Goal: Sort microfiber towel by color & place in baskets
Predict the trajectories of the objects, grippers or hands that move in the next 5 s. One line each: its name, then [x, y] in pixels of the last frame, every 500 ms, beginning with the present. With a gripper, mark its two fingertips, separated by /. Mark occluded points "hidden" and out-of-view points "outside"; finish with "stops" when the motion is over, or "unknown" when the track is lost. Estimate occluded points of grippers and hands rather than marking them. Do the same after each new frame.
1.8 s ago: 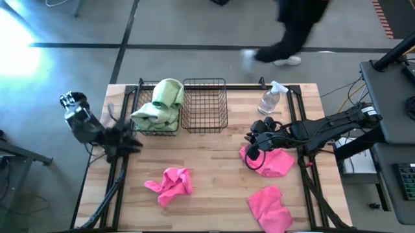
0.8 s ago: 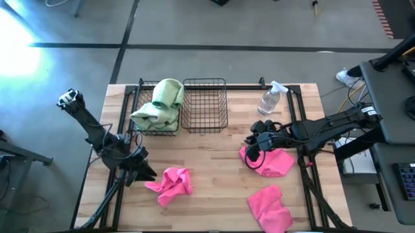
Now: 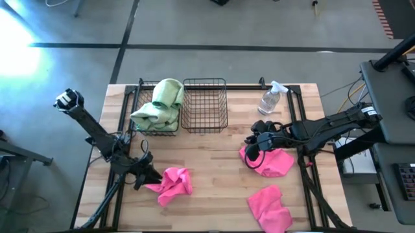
pink microfiber towel: [172, 185] [172, 185] [172, 185] [172, 185] [172, 184] [174, 185] [174, 185] [178, 185] [187, 165] [197, 131] [204, 113]
robot's left gripper: [162, 180]/[161, 183] [163, 188]/[160, 192] [166, 188]/[165, 192] [165, 182]/[165, 187] [166, 183]/[166, 187] [169, 184]/[169, 188] [169, 187]/[169, 187] [172, 189]/[172, 189] [182, 161]/[182, 161] [195, 124]/[195, 124] [203, 107]/[203, 107]

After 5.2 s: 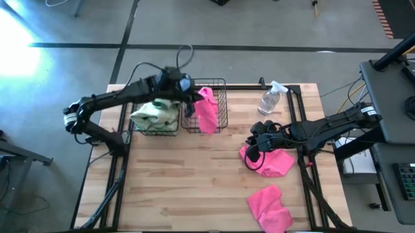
robot's left gripper: [203, 98]/[203, 98] [202, 98]/[203, 99] [199, 94]/[199, 97] [176, 102]/[176, 105] [164, 130]/[163, 133] [161, 142]/[159, 145] [160, 144]/[158, 148] [160, 144]/[159, 147] [163, 143]/[161, 147] stops
robot's right gripper: [247, 141]/[248, 139] [247, 141]/[248, 139] [247, 140]/[248, 138] [247, 140]/[248, 138] [245, 155]/[245, 152] [249, 159]/[250, 156] [254, 170]/[255, 168] [277, 161]/[278, 159] [273, 161]/[275, 159] [264, 170]/[269, 165] [263, 178]/[268, 172]

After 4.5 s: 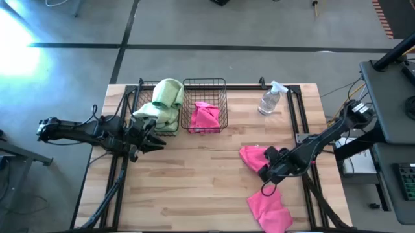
pink microfiber towel: [267, 161] [264, 162] [261, 163] [258, 164] [233, 144] [220, 110] [211, 104] [208, 114] [207, 118] stops
robot's left gripper: [165, 144]/[164, 147] [165, 144]/[164, 147] [165, 144]/[164, 147] [165, 144]/[164, 147] [165, 144]/[163, 147] [164, 143]/[163, 146] [162, 142]/[160, 145] [160, 142]/[158, 145] stops
robot's right gripper: [264, 170]/[269, 165] [263, 178]/[268, 172] [258, 178]/[260, 175] [255, 175]/[255, 175] [237, 143]/[237, 143] [229, 107]/[229, 107] [217, 102]/[217, 101] [214, 105]/[218, 101] [246, 137]/[250, 133] [263, 175]/[266, 170] [269, 210]/[272, 205]

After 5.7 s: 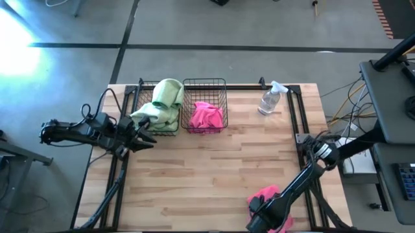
pink microfiber towel: [270, 210] [268, 209] [262, 203] [241, 154] [222, 115] [211, 106] [206, 107] [207, 110] [207, 113] stops
robot's left gripper: [155, 142]/[153, 146] [151, 144]/[148, 147] [149, 143]/[146, 147] [149, 143]/[146, 147] [149, 143]/[147, 147] [149, 143]/[147, 147] [153, 134]/[151, 138] [153, 133]/[151, 138] [147, 134]/[145, 138] [131, 132]/[130, 135] [141, 138]/[140, 140]
robot's right gripper: [269, 223]/[272, 218] [266, 221]/[268, 217] [261, 212]/[261, 212] [240, 156]/[240, 156] [227, 109]/[227, 109] [212, 100]/[212, 100] [208, 94]/[208, 94] [206, 95]/[210, 92] [203, 103]/[206, 101] [201, 117]/[203, 114] [201, 142]/[203, 139]

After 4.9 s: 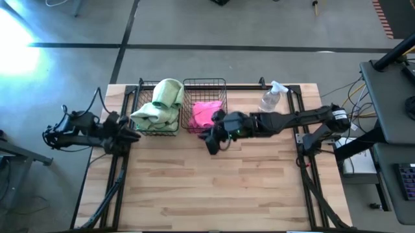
robot's left gripper: [140, 137]/[139, 140] [142, 134]/[140, 136] [137, 144]/[134, 147] [144, 150]/[141, 153] [149, 152]/[146, 155] [150, 153]/[147, 156] [151, 154]/[148, 157] [151, 154]/[149, 157] stops
robot's right gripper: [200, 135]/[203, 132] [205, 170]/[206, 165] [206, 177]/[206, 172] [217, 173]/[216, 168] [233, 166]/[231, 161] [237, 165]/[236, 160] [248, 160]/[246, 156] [252, 159]/[250, 155] [253, 160]/[251, 155] [256, 171]/[253, 166] [257, 174]/[254, 170]

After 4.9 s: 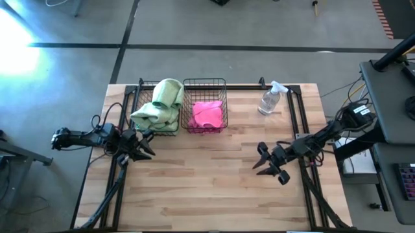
robot's right gripper: [256, 174]/[253, 169] [259, 176]/[256, 171] [267, 172]/[264, 167] [272, 165]/[269, 160] stops

